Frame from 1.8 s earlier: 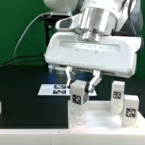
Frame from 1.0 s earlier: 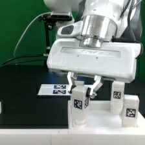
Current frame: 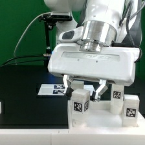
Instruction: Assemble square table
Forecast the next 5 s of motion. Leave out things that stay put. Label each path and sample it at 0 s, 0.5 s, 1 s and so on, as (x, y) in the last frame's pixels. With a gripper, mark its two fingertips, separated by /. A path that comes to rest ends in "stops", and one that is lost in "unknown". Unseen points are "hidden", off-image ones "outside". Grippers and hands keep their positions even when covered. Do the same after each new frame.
gripper: (72, 96)/(91, 100) (65, 92)/(92, 97) (65, 78)/(94, 82) (59, 78)/(89, 82) (67, 85)/(96, 88) (65, 87)/(94, 91) (65, 98)/(93, 103) (73, 99)/(84, 101) (73, 99)/(79, 103) (76, 98)/(73, 101) (79, 96)/(93, 104)

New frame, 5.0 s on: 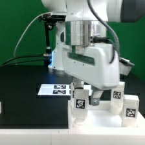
white table leg with tags: (81, 107) (81, 107) (82, 107) (80, 108) (78, 108) (77, 108) (76, 108) (76, 108) (78, 108) (80, 109) (81, 109)
gripper: (79, 96)/(93, 104) (73, 97)/(98, 103) (73, 98)/(98, 103) (81, 100)/(90, 103) (80, 101)/(81, 104) (80, 101)/(77, 104) (73, 97)/(87, 105) (66, 98)/(93, 102) (73, 99)/(83, 101) (74, 99)/(78, 102) (81, 99)/(78, 102)

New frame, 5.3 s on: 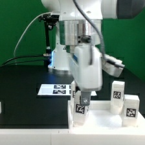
gripper: (80, 95)/(84, 103) (73, 96)/(92, 104) (73, 97)/(92, 102) (79, 98)/(86, 102) (84, 99)/(82, 103) (85, 98)/(84, 104) (78, 98)/(91, 106) (72, 99)/(96, 105) (76, 101)/(85, 104) (83, 100)/(83, 104) (81, 99)/(84, 105)

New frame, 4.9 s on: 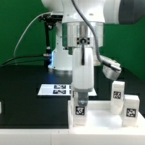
gripper: (82, 99)/(83, 105) (77, 100)/(96, 107) (68, 102)/(98, 107) (75, 103)/(88, 106) (74, 103)/(82, 106) (80, 102)/(78, 105) (79, 99)/(85, 106) (74, 100)/(93, 106) (72, 100)/(93, 105) (78, 101)/(85, 105) (85, 101)/(83, 105)

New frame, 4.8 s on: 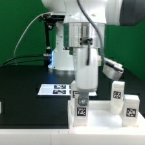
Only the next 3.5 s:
gripper: (82, 100)/(83, 104) (87, 102)/(82, 105) (83, 101)/(89, 108) (75, 100)/(96, 107) (76, 101)/(92, 106) (77, 101)/(82, 105) (82, 101)/(78, 105) (86, 98)/(77, 105)

